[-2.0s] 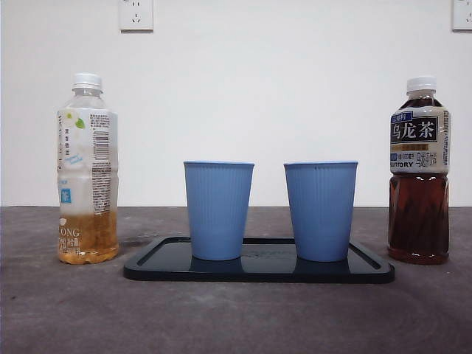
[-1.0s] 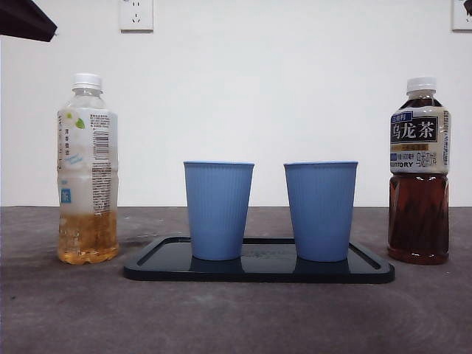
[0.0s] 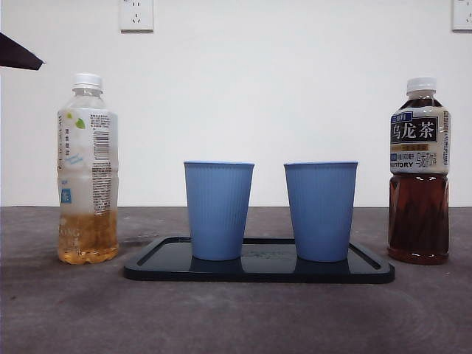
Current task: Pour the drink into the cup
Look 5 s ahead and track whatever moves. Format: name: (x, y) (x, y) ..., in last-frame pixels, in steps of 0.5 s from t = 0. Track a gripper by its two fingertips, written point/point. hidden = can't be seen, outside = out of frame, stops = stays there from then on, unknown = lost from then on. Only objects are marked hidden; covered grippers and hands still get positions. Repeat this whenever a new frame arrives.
dark oolong tea bottle: (420, 174) (420, 174) (420, 174) (420, 174) (420, 174) (421, 174) (436, 173) (443, 113) (431, 111) (422, 111) (420, 106)
right gripper: outside (429, 55)/(442, 60) (407, 113)/(469, 127) (383, 155)/(447, 169) (381, 164)/(443, 178) (387, 165)/(437, 176) (400, 166)/(446, 171) (442, 139)/(466, 123) (440, 144)/(451, 117) (438, 141)/(434, 112) (436, 135)/(427, 107)

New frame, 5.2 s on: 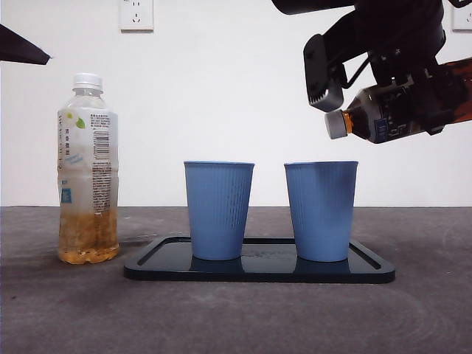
dark oolong tea bottle: (420, 103) (419, 90) (433, 135) (433, 170) (432, 174) stops
light jasmine tea bottle: (88, 172) (88, 172) (88, 172) (88, 172) (88, 172) (88, 172) (88, 172) (87, 172) (81, 138) (67, 117) (55, 131)
left gripper: (49, 60)/(46, 61) (49, 60)/(46, 61) (50, 65)/(47, 66) (51, 68)/(48, 70) (62, 58)/(27, 84) (74, 103)/(16, 131) (104, 154)/(47, 167) (120, 167)/(71, 174) (118, 137)/(66, 138) (103, 121)/(52, 112) (81, 146)/(41, 121)
right gripper: (435, 133)/(427, 105) (398, 103)/(432, 88) (400, 134)/(446, 133) (398, 162)/(445, 169) (403, 138)/(459, 150) (439, 60)/(471, 67) outside outside outside outside outside

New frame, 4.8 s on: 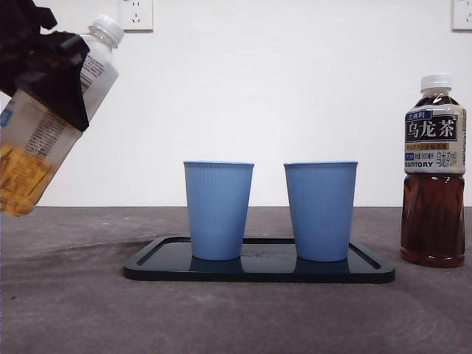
light jasmine tea bottle: (56, 119) (55, 143) (94, 125) (108, 125) (113, 124) (102, 118) (83, 97) (74, 139) (78, 154) (88, 169) (90, 172)
left gripper: (86, 128)/(38, 111) (76, 167)/(45, 134) (108, 151)/(97, 120) (110, 153)/(112, 125) (116, 156)/(122, 127) (129, 136)/(111, 108) (113, 106)/(74, 92) (103, 140)/(59, 136) (108, 153)/(60, 154) (119, 151)/(58, 154) (92, 110)/(17, 115)

